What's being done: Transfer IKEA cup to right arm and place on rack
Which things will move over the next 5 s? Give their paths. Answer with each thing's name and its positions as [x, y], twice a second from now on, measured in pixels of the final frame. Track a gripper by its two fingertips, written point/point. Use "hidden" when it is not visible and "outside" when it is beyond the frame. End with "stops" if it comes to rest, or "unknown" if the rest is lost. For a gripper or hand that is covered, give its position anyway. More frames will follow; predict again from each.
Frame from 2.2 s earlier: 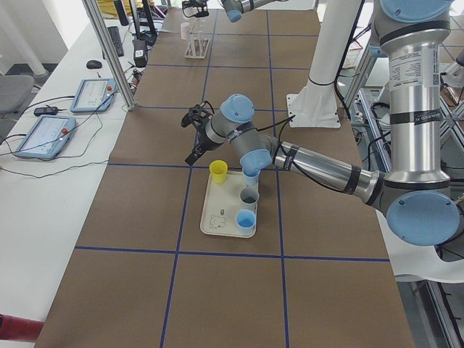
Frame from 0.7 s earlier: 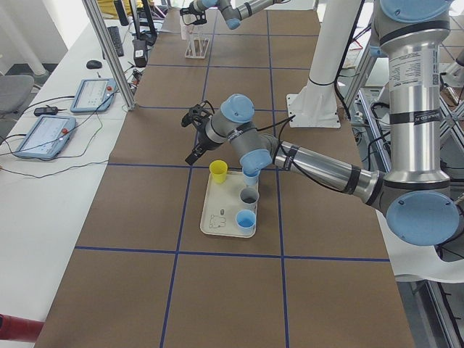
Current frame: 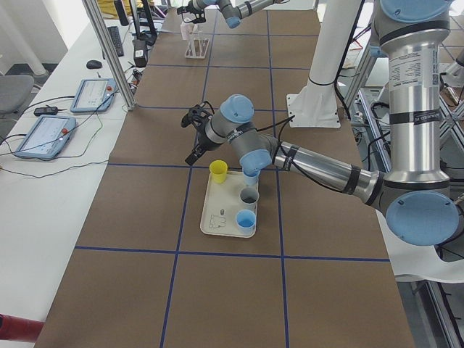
yellow cup: [218, 172] [218, 172] [218, 172] [218, 172] [218, 171] [218, 171] [216, 168] [215, 164] [214, 160] [216, 122] [220, 95]
robot's left gripper: [188, 162]/[203, 146] [189, 162]/[202, 145] [190, 162]/[201, 144] [198, 167]/[207, 149] [208, 175]/[214, 158] [213, 180]/[217, 164] [215, 177]/[217, 169] [215, 174]/[216, 173] [213, 167]/[213, 167] [215, 135]/[215, 134] [221, 90]/[221, 89]
robot's right gripper: [190, 14]/[179, 15] [192, 19]/[180, 15] [204, 27]/[191, 18] [218, 42]/[205, 35] [223, 48]/[210, 42] [223, 49]/[210, 43] [223, 49]/[210, 43] [223, 49]/[210, 43] [224, 50]/[211, 45] [230, 58]/[216, 54] [235, 68]/[220, 64]

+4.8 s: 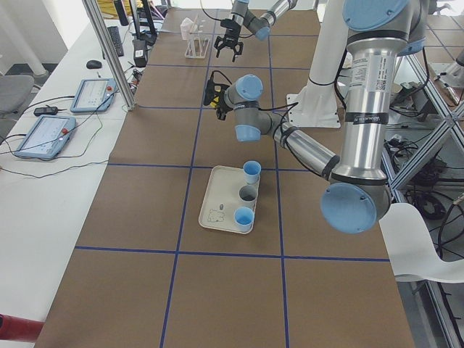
yellow cup: [217, 101] [223, 88] [230, 75] [234, 67] [235, 68] [235, 69] [234, 69] [232, 70] [219, 63] [204, 53] [192, 29]
robot's left gripper: [217, 109]/[217, 109] [229, 77]/[229, 77] [236, 74]/[236, 74] [235, 79]/[235, 78] [235, 81]/[235, 80] [236, 81]/[236, 81] [235, 81]/[236, 78] [232, 88]/[233, 70] [222, 104]/[225, 86] [206, 127]/[215, 112] [197, 146]/[211, 133]
robot's right gripper: [233, 62]/[218, 59] [238, 75]/[222, 71] [245, 79]/[229, 76] [247, 79]/[231, 76] [247, 78]/[231, 76] [245, 79]/[233, 77] [244, 78]/[232, 77] [243, 78]/[231, 76] [228, 75]/[217, 71] [212, 60]/[203, 53] [196, 33]/[187, 25]

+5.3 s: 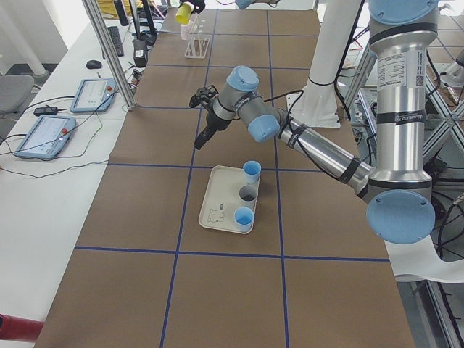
yellow cup: [184, 13] [182, 13] [180, 14] [180, 15] [181, 18] [182, 21] [183, 25] [184, 30] [184, 35] stops
robot's left gripper: [198, 148]/[211, 134] [198, 148]/[211, 134] [198, 148]/[211, 134] [198, 148]/[211, 135] [198, 149]/[211, 135] [197, 148]/[211, 135] [197, 149]/[211, 135] [197, 149]/[211, 135] [197, 149]/[210, 135] [196, 154]/[209, 140] [206, 177]/[218, 161]
robot's right gripper: [190, 16]/[180, 9] [187, 5]/[177, 1] [185, 11]/[176, 9] [184, 14]/[175, 13] [186, 17]/[177, 16] [187, 20]/[178, 20] [187, 22]/[179, 22] [188, 23]/[178, 23] [187, 23]/[175, 22] [190, 32]/[176, 26] [201, 41]/[188, 31]

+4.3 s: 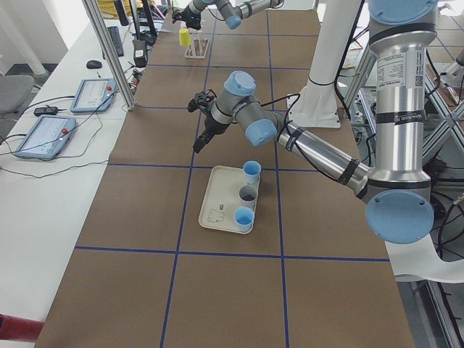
robot's left gripper: [196, 151]/[210, 137] [200, 166]/[213, 152] [212, 204]/[224, 187] [218, 228]/[229, 210] [224, 231]/[235, 213] [228, 227]/[239, 211] [234, 225]/[239, 217] [236, 226]/[240, 220] [237, 226]/[240, 222] [237, 225]/[239, 221] [237, 221]/[237, 220]
robot's right gripper: [187, 28]/[174, 24] [196, 37]/[183, 28] [210, 49]/[198, 40] [218, 57]/[206, 49] stops

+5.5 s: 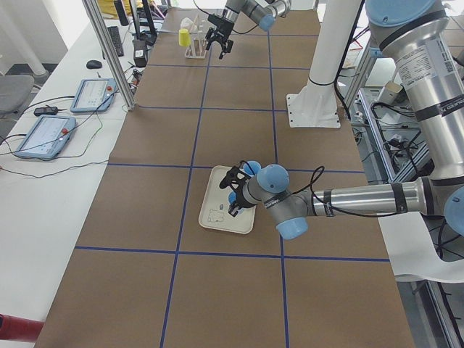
light blue cup: [238, 201] [227, 147] [216, 94] hidden hidden hidden hidden hidden hidden hidden hidden
robot's left gripper: [232, 207]/[233, 206] [217, 163]/[217, 163] [214, 110]/[214, 110] [227, 81]/[227, 81] [236, 74]/[236, 73] [240, 75]/[240, 74] [242, 78]/[242, 77] stops
robot's right gripper: [220, 60]/[208, 52] [227, 67]/[213, 60] [239, 79]/[224, 75] [249, 83]/[233, 79] [252, 81]/[236, 78] [253, 80]/[236, 76] [253, 79]/[236, 76] [253, 79]/[236, 76] [252, 79]/[237, 76] [251, 80]/[238, 78] [251, 82]/[239, 79]

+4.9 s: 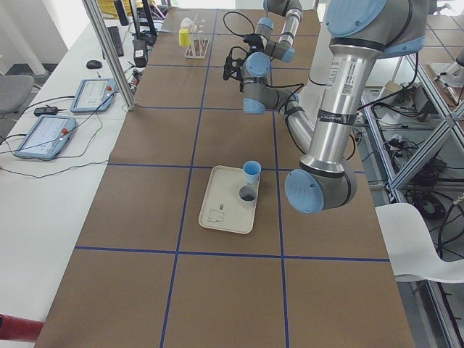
light blue cup: hidden hidden hidden [218, 65] [206, 41] [204, 17] [203, 7] [203, 8] [203, 10] [203, 12] [202, 15]
robot's left gripper: [242, 81]/[242, 80] [239, 86]/[242, 71] [229, 103]/[234, 84] [214, 141]/[224, 125] [196, 182]/[212, 168] [194, 190]/[211, 176] stops
robot's right gripper: [251, 81]/[239, 79] [251, 83]/[240, 80] [243, 82]/[232, 79] [226, 70]/[217, 64] [213, 44]/[204, 37] [208, 13]/[198, 7] outside [211, 4]/[202, 1] [209, 8]/[201, 5] [206, 11]/[198, 8] [206, 12]/[198, 10]

